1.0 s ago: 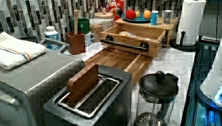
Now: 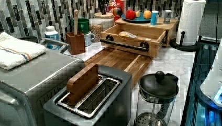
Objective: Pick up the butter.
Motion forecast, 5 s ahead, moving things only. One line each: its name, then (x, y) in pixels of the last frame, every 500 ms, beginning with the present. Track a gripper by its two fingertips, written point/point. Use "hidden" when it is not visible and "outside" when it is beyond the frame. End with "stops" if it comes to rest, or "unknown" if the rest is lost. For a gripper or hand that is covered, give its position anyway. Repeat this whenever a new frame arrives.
black two-finger gripper: (105, 12)/(107, 12) (113, 20)/(115, 20) (123, 21)/(126, 21) (129, 19)/(135, 20) (127, 19)/(142, 20) (131, 21)/(148, 22) (139, 34)/(155, 36) (139, 38)/(155, 40) (140, 39)/(156, 41) (140, 39)/(155, 41) (144, 40)/(151, 41)

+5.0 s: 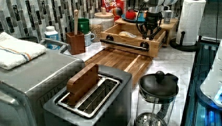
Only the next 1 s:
small white butter packet: (148, 40) (147, 38) (144, 35)
black two-finger gripper: (144, 40)/(151, 41) (143, 38)/(150, 40) (141, 36)/(147, 37)

